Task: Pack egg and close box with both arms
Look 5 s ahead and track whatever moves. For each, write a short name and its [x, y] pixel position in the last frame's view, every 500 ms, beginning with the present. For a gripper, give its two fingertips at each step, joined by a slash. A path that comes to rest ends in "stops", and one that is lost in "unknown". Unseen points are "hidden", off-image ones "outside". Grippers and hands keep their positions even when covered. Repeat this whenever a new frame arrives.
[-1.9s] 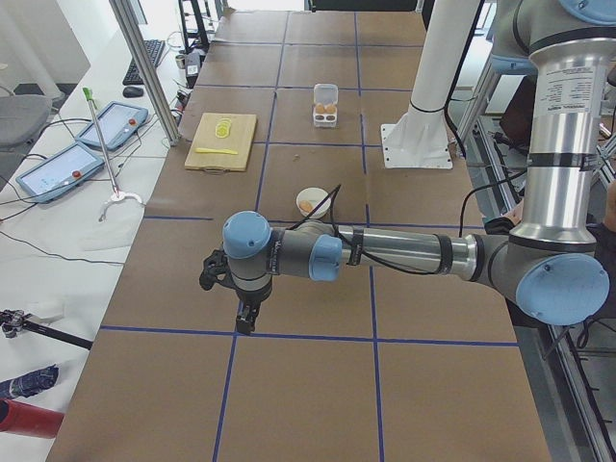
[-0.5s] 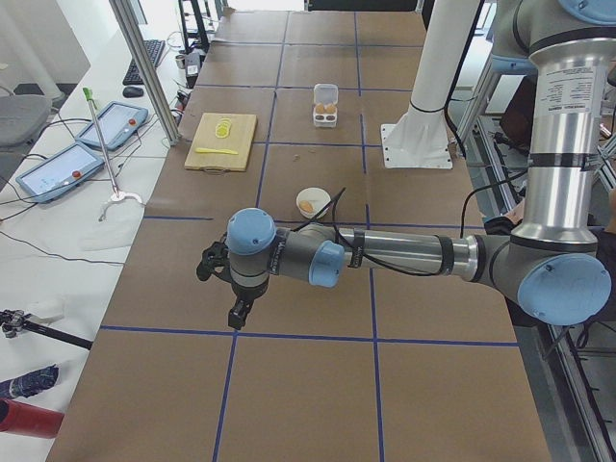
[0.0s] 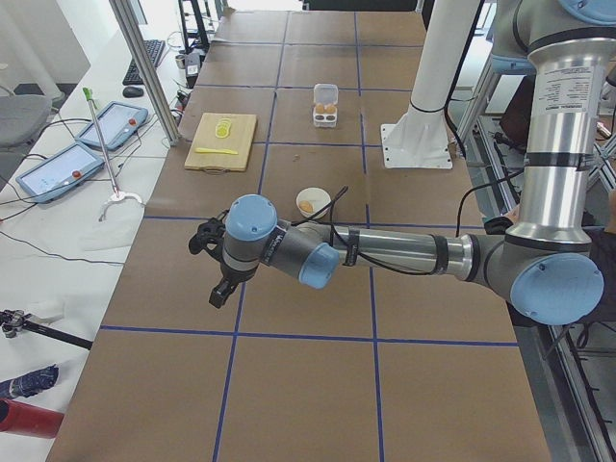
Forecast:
robot's left gripper: [221, 300]/[243, 273] [210, 283]/[237, 260] [229, 245]/[255, 227] [260, 213]/[279, 192] [286, 200]/[299, 180] [299, 202]/[311, 183] [304, 205]/[315, 189] [307, 204]/[318, 189] [306, 208]/[318, 194] stops

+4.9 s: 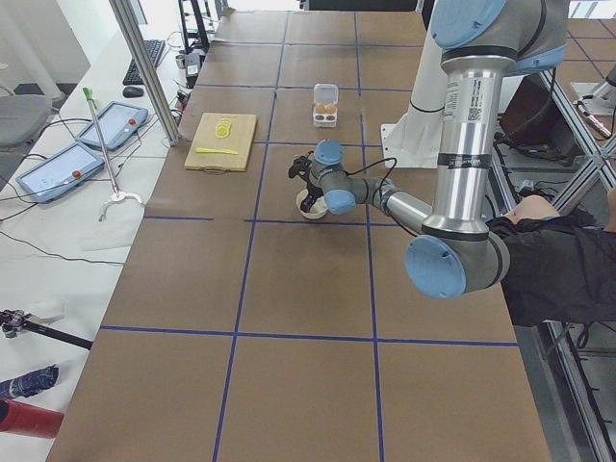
brown egg: [306, 206] [306, 206] [305, 205] [305, 204] [303, 201] [296, 195] [291, 179] [287, 160] [297, 146] [309, 132] [320, 118]
robot's left gripper: [306, 211]/[318, 198] [305, 211]/[316, 198] [305, 209]/[315, 198] [305, 208]/[314, 198] [304, 205]/[311, 197] [295, 199]/[304, 192] [293, 183]/[302, 176] [289, 158]/[299, 151] [300, 127]/[311, 121] [315, 114]/[325, 110] [324, 109]/[334, 104]

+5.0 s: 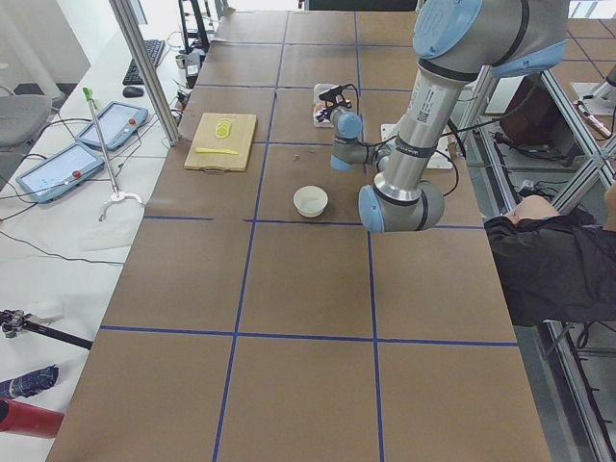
robot's left gripper: [324, 109]/[334, 104] [324, 112]/[334, 107] [323, 112]/[333, 108] [324, 112]/[333, 108] [325, 112]/[334, 108] [325, 111]/[335, 106] [324, 112]/[337, 105] [320, 109]/[338, 100] [316, 111]/[335, 101] [292, 123]/[309, 111] [246, 140]/[263, 127]

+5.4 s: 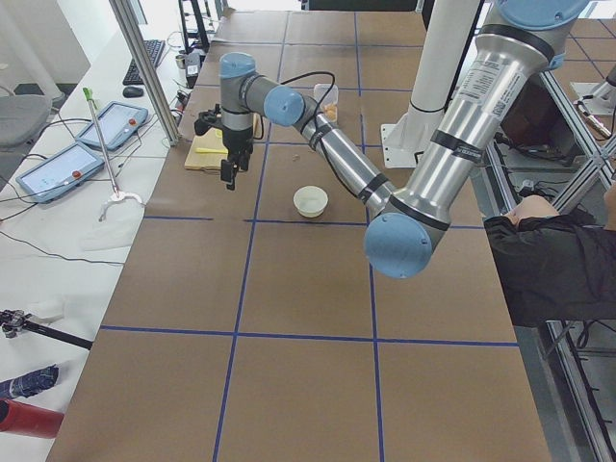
robot's left gripper: [231, 192]/[244, 174] [233, 275]/[243, 249] [273, 342]/[278, 307] [283, 359]/[292, 323] [278, 351]/[287, 315] [273, 346]/[282, 310] [270, 343]/[279, 307] stops
robot's right gripper: [304, 11]/[300, 3] [304, 11]/[300, 3] [304, 12]/[301, 4] [303, 25]/[301, 18] [306, 43]/[304, 38] [312, 69]/[312, 63] [318, 91]/[319, 85] [320, 98]/[321, 93] [314, 95]/[316, 87] [304, 77]/[303, 66] [302, 42]/[298, 31]

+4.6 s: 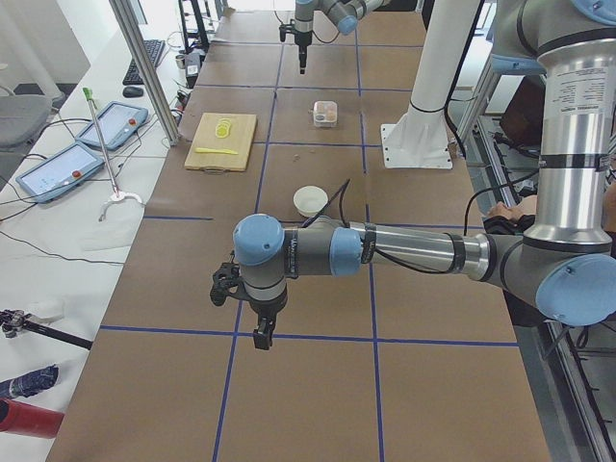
robot's left gripper: [268, 343]/[277, 307] [266, 343]/[276, 308] [263, 347]/[274, 311] [262, 347]/[274, 312] [257, 344]/[270, 309] [253, 342]/[267, 307] [254, 342]/[268, 308] [259, 348]/[272, 313] [273, 357]/[284, 321] stops
robot's right gripper: [302, 70]/[301, 59] [303, 35]/[299, 25] [314, 17]/[312, 7] [325, 13]/[324, 3] stops

